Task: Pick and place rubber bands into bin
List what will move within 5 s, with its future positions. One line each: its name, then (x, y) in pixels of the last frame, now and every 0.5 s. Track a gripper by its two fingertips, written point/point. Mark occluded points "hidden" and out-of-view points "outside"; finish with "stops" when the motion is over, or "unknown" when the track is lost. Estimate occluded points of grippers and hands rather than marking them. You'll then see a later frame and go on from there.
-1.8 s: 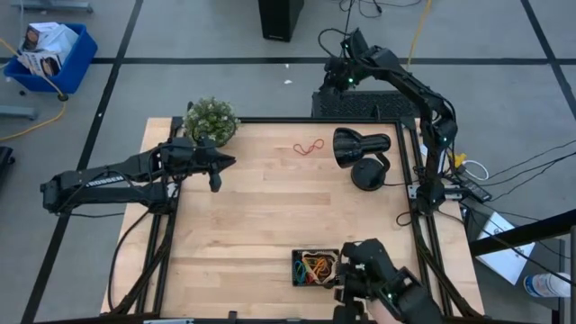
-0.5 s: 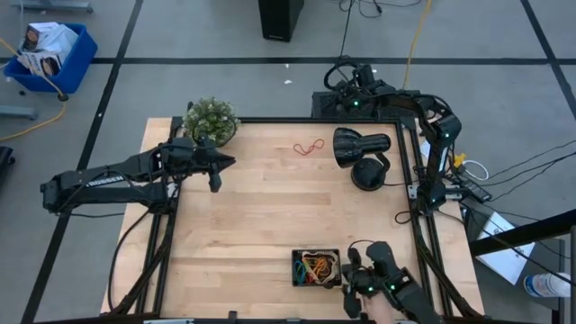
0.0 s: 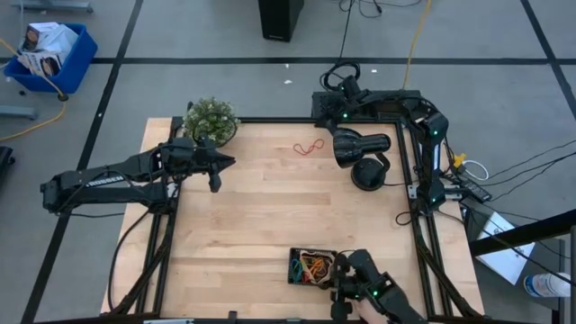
robot's right gripper: (314, 125)/(315, 121) (316, 132)/(316, 128) (315, 132)/(316, 127) (314, 134)/(315, 128) (321, 139)/(323, 129) (319, 141)/(320, 131) (318, 150)/(319, 141) (317, 150)/(318, 139) (319, 153)/(320, 143) (323, 153)/(323, 149) (323, 150)/(323, 150)

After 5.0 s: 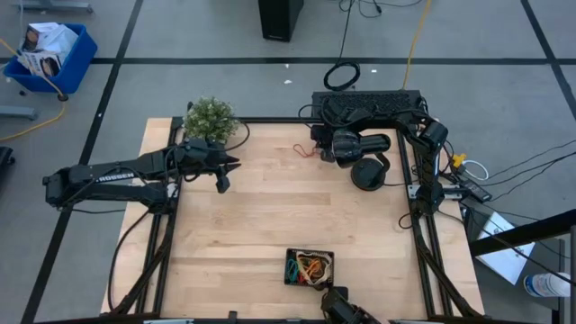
red rubber band: (307, 150) (325, 132) (328, 107) (343, 107) (327, 166) (312, 220) (305, 260) (305, 271) stops
robot's right gripper: (323, 150)/(323, 150) (325, 124)/(325, 124) (339, 86)/(339, 86) (361, 85)/(361, 85) (335, 149)/(335, 149) (313, 216)/(313, 216) (307, 251)/(307, 251) (309, 264)/(309, 264) (315, 264)/(315, 264) (315, 263)/(314, 260) (325, 255)/(321, 245)

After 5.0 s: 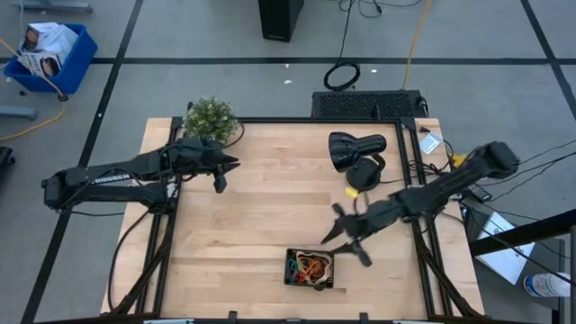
robot's left gripper: (239, 160)/(241, 164) (216, 154)/(217, 158) (208, 155)/(210, 159) (213, 155)/(215, 159) (219, 159)/(221, 162) stops
robot's right gripper: (325, 255)/(321, 245) (355, 224)/(351, 214) (366, 206)/(364, 197) (366, 195)/(366, 186) stops

